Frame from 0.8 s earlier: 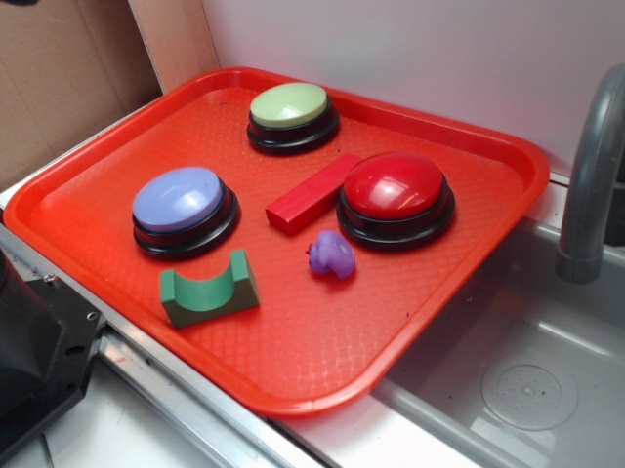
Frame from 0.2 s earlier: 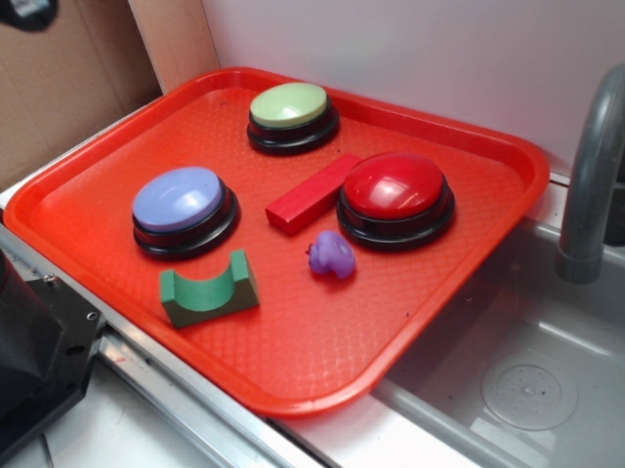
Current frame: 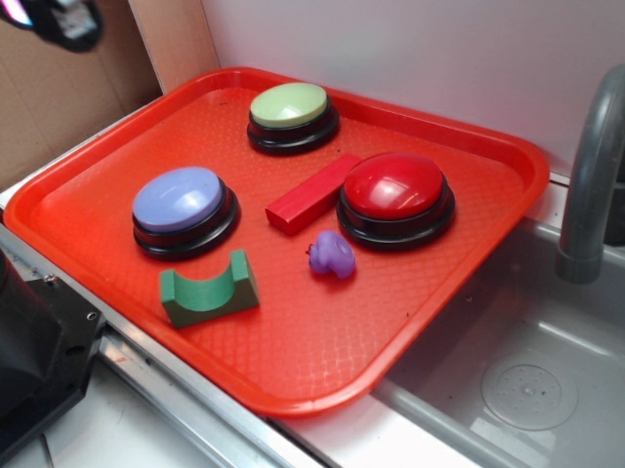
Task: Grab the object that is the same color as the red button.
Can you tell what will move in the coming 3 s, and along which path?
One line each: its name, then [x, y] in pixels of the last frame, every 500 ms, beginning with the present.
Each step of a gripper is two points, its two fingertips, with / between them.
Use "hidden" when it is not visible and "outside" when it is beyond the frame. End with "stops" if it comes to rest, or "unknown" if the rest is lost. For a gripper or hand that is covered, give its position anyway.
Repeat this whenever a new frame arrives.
red rectangular block: [315, 194] [315, 194] [315, 194] [315, 194] [314, 194] [281, 169] [261, 154]
robot's right gripper: [54, 35]/[97, 52] [198, 101]/[241, 130] [253, 147]/[291, 183] [280, 198]/[309, 239] [291, 209]/[319, 246] [274, 209]/[302, 238] [203, 109]/[236, 125]

